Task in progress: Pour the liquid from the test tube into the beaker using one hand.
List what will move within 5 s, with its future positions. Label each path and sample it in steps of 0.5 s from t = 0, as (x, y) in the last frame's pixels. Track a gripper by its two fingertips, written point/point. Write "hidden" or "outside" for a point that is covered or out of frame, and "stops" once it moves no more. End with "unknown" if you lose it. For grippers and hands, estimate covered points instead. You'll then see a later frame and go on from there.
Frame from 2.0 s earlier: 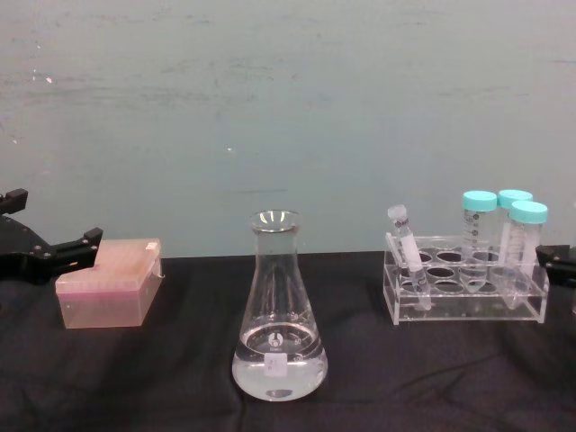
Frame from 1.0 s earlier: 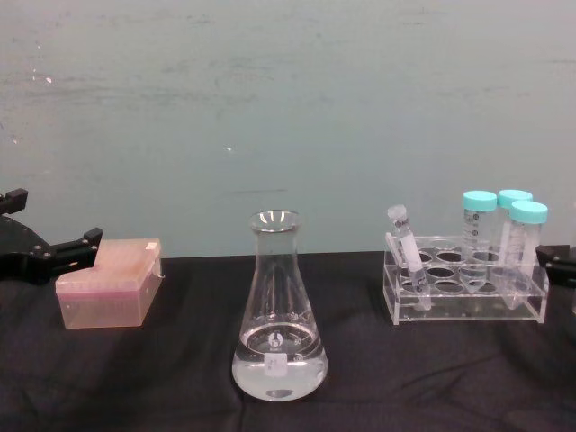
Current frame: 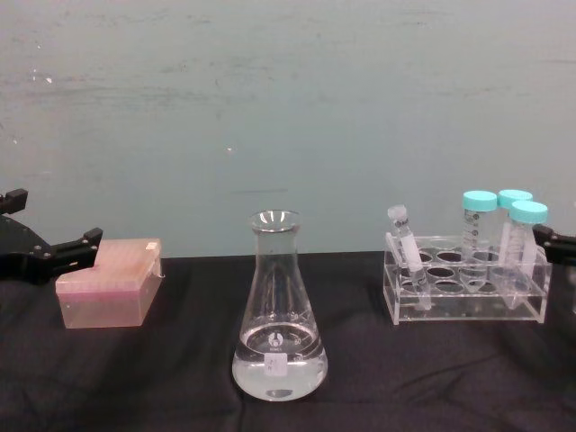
right gripper: (536, 234)/(574, 189) (517, 212)/(574, 168) (474, 193)/(528, 150) (432, 190)/(480, 148) (399, 203)/(443, 161) (387, 224)/(428, 184) (383, 237)/(422, 198) (379, 244)/(418, 206) (379, 251)/(417, 213) stops

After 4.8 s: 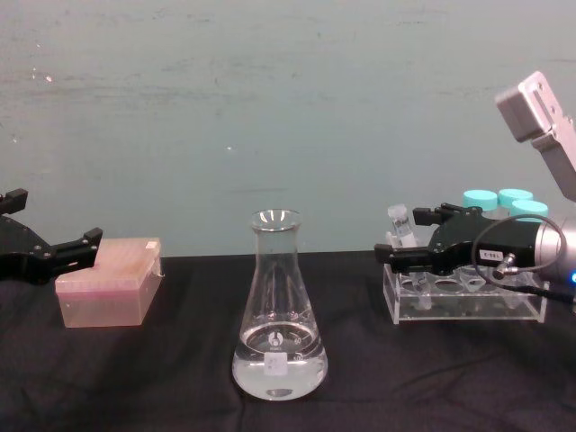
narrow clear test tube: (411, 258) (411, 258) (411, 258) (412, 257) (412, 257) (407, 229) (404, 201) (397, 181) (387, 162) (366, 160) (344, 175)
right gripper: (378, 253)/(416, 216) (378, 253)/(416, 216) (383, 247)/(409, 221) (392, 239)/(403, 228) (392, 239)/(403, 228) (388, 211)/(400, 200) (386, 183)/(398, 172) (378, 164)/(390, 152) (368, 145)/(380, 132) (346, 145)/(358, 131) (322, 163)/(334, 147)

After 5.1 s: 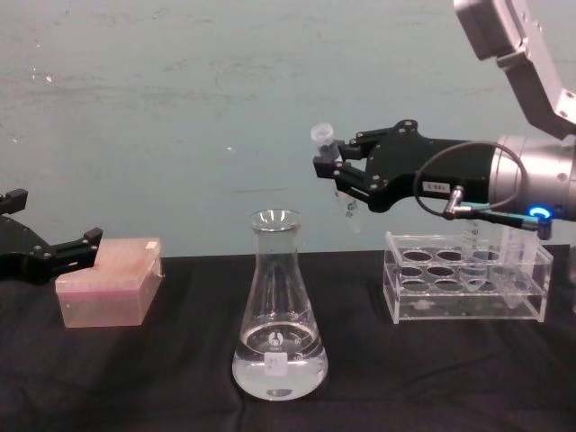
narrow clear test tube: (339, 178) (335, 191) (334, 193) (332, 191) (330, 187) (328, 183) (326, 183) (326, 185) (327, 188) stops
right gripper: (318, 167)/(329, 151) (311, 182)/(323, 164) (308, 186)/(320, 166) (304, 187)/(314, 165) (300, 186)/(310, 162) (297, 185)/(304, 159) (295, 189)/(301, 162) (296, 194)/(300, 166) (298, 200)/(300, 172) (297, 201)/(299, 173) (296, 204)/(296, 176)

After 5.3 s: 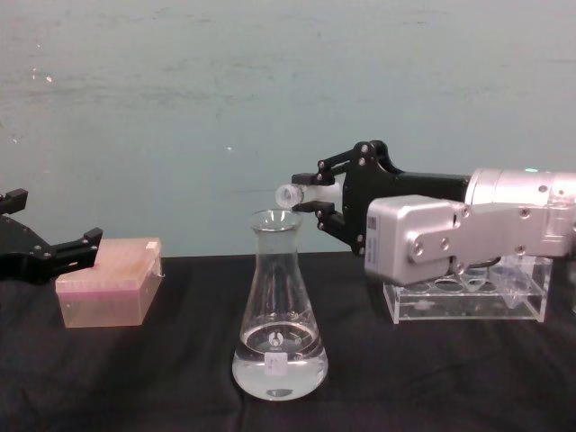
narrow clear test tube: (322, 193) (321, 188) (320, 184) (319, 181) (320, 177) (319, 177) (320, 177) (320, 177) (318, 176) (318, 170) (337, 140)
right gripper: (294, 208)/(293, 179) (294, 204)/(292, 176) (293, 201)/(291, 173) (294, 199)/(290, 171) (296, 197)/(291, 168) (296, 196)/(290, 168) (298, 197)/(291, 169) (300, 197)/(291, 169) (299, 195)/(290, 168) (298, 189)/(290, 162) (310, 151)/(312, 124)

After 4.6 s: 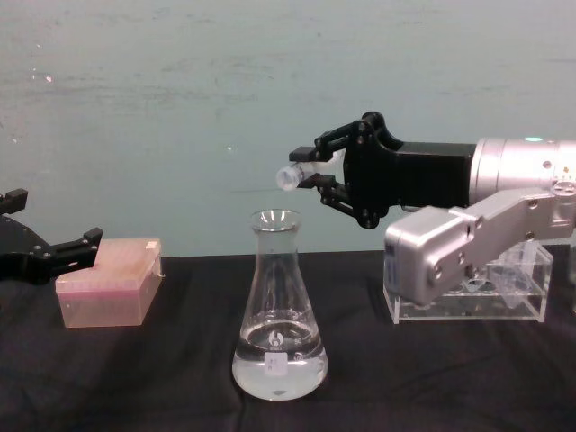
narrow clear test tube: (320, 166) (341, 134) (377, 143) (412, 153) (417, 178) (417, 200) (416, 204) (413, 201) (412, 202) (412, 211) (413, 221)
right gripper: (299, 184)/(291, 156) (312, 143)/(317, 116) (351, 142)/(359, 121) (389, 141)/(402, 125) (396, 163)/(409, 149) (396, 184)/(408, 170) (395, 188)/(408, 175) (393, 183)/(406, 171) (393, 184)/(406, 172) (393, 193)/(406, 181) (394, 203)/(406, 192)

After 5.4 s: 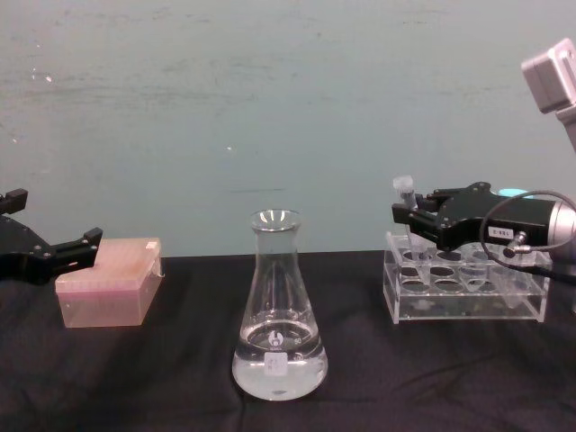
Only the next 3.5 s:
narrow clear test tube: (415, 231) (416, 231) (414, 244) (412, 255) stops
right gripper: (395, 213)/(408, 203) (396, 213)/(408, 203) (390, 218)/(412, 198) (383, 223)/(417, 192) stops

